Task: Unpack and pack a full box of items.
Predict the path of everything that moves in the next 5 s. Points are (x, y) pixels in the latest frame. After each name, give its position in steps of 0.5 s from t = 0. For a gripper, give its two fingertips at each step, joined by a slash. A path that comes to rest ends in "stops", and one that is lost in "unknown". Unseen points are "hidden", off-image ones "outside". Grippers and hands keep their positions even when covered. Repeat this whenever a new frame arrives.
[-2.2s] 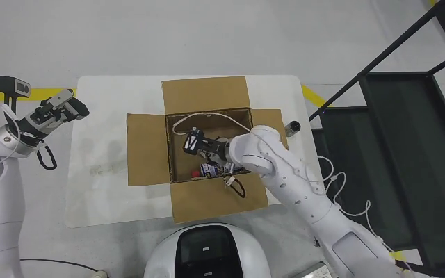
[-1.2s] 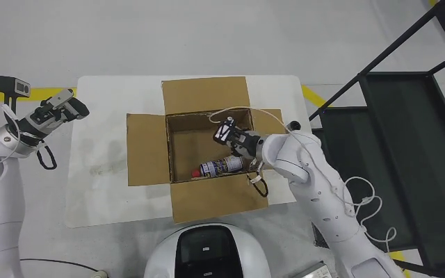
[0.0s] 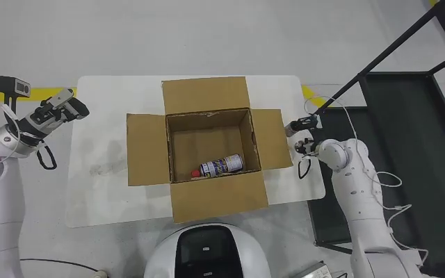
blue spray can with red cap: (218, 167) (218, 167) (218, 167) (218, 167) (218, 167) (218, 167) (218, 167) (218, 166) (217, 163) (211, 154) (209, 145)
robot's right gripper: (297, 146)/(298, 145) (289, 148)/(299, 145) (289, 135)/(322, 124) (252, 160)/(268, 122) (247, 163)/(260, 124) (229, 167)/(225, 130) (225, 175)/(218, 141) (221, 178)/(214, 146) (219, 173)/(214, 142) (211, 162)/(209, 147) (206, 159)/(203, 142)

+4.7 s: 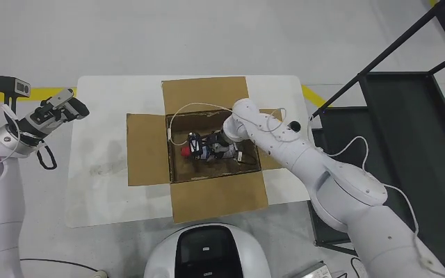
blue spray can with red cap: (209, 151) (212, 138) (244, 125) (265, 118) (293, 131) (312, 144) (315, 147) (315, 156) (311, 158) (309, 160) (309, 162)
robot's right gripper: (208, 161)/(205, 146) (205, 155)/(204, 136) (247, 132)/(256, 111) (252, 133)/(262, 113) (283, 128)/(297, 113) (299, 149)/(315, 138) (300, 149)/(316, 138) (305, 158)/(319, 152) (300, 155)/(314, 150) (296, 158)/(311, 154) (299, 168)/(329, 159)

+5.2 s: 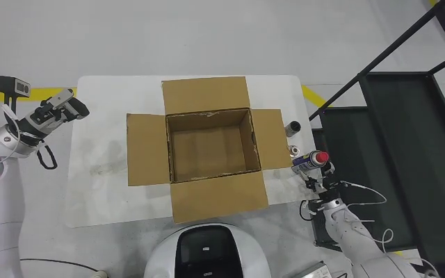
blue spray can with red cap: (309, 162) (311, 158) (314, 153) (316, 149) (316, 149) (294, 143) (250, 147) (244, 145) (226, 149) (214, 159) (208, 170)
robot's right gripper: (296, 171)/(325, 160) (296, 161)/(316, 154) (313, 158)/(326, 151) (300, 151)/(316, 140) (304, 154)/(317, 142) (273, 149)/(287, 130) (242, 157)/(247, 135) (240, 159)/(244, 138) (225, 160)/(225, 141) (221, 169)/(220, 140) (225, 157)/(235, 114)

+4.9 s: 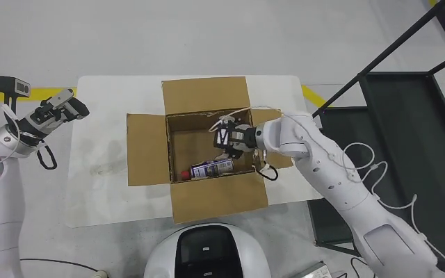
round metal flange: hidden (293, 151) (293, 151) (293, 151) (293, 151) (294, 151) (295, 150) (302, 146) (302, 145) (284, 133) (259, 132)
robot's right gripper: (217, 163)/(221, 120) (265, 149)/(289, 116) (266, 149)/(290, 116) (293, 147)/(321, 131) (287, 155)/(310, 143) (284, 156)/(299, 147) (290, 150)/(291, 150) (299, 145)/(300, 145) (301, 145)/(301, 144) (284, 132)/(284, 132) (247, 134)/(248, 133)

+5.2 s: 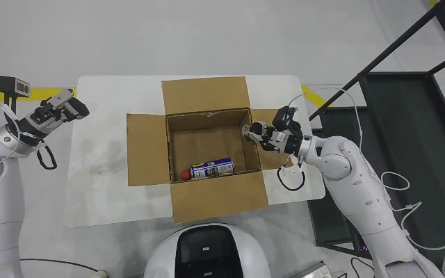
round metal flange: (248, 132) (229, 133) (204, 140) (197, 148) stops
metal cylinder sleeve: (293, 129) hidden (293, 129) (293, 129) hidden hidden hidden (293, 129) (293, 129) (293, 129) (296, 111)
robot's right gripper: (247, 134)/(248, 133) (238, 133)/(239, 132) (198, 143)/(198, 142) (189, 149)/(193, 136) (209, 136)/(224, 103) (256, 132)/(283, 106) (267, 124)/(297, 106) (283, 128)/(313, 117) (279, 131)/(307, 122) (279, 129)/(298, 124) (290, 109)/(299, 106)

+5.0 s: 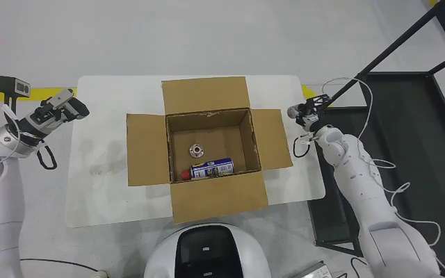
metal cylinder sleeve: (296, 111) (267, 123) (238, 134) (225, 140) (226, 144) (230, 147) (234, 148) (237, 150) stops
robot's left gripper: (87, 102)/(68, 91) (87, 102)/(68, 91) (87, 102)/(68, 91) (87, 102)/(68, 91) (87, 102)/(68, 91) (103, 118)/(97, 107) (125, 120)/(121, 110) (142, 115)/(136, 109) (170, 113)/(171, 112) (186, 118)/(192, 125) (179, 115)/(186, 121)
robot's right gripper: (290, 109)/(299, 106) (255, 113)/(263, 104) (227, 138)/(232, 126) (215, 145)/(219, 135) (214, 149)/(223, 127) (211, 165)/(222, 126) (221, 160)/(236, 128) (232, 144)/(245, 122) (296, 106)/(297, 116) (290, 123)/(294, 137) (286, 127)/(280, 137)

